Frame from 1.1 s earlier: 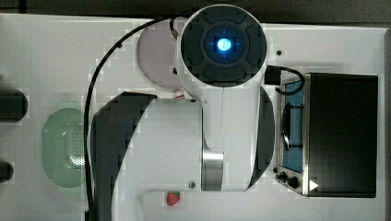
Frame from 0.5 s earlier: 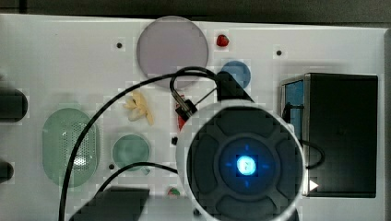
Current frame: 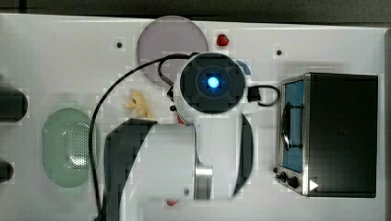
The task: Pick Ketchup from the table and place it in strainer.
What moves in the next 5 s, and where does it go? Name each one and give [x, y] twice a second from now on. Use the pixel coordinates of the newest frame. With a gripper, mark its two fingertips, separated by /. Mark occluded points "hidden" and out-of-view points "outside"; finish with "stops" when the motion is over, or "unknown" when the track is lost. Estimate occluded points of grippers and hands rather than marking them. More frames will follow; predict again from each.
red ketchup bottle: [185, 121] hidden hidden [185, 121] [187, 120] [189, 118] [191, 117] [189, 116] [149, 117] [104, 136] [93, 140]
gripper: [213, 123]/[182, 103] [207, 126]/[176, 126] [208, 128]/[179, 132] [205, 131]/[179, 135] [201, 133]/[177, 137] [198, 131]/[181, 134] [201, 139]/[183, 141] [204, 132]/[180, 135] [150, 134]/[127, 137] [100, 150]/[78, 153] [72, 163]/[51, 163]

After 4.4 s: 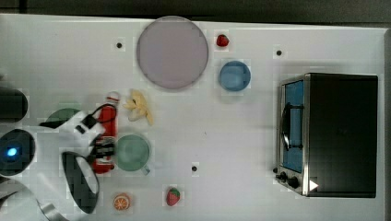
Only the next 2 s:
red ketchup bottle: [106, 136] [95, 139] [83, 143] [77, 145] hidden
gripper: [110, 150]/[88, 153] [76, 162]/[54, 162] [69, 164]/[45, 163] [79, 158]/[50, 156] [96, 138]/[65, 131]

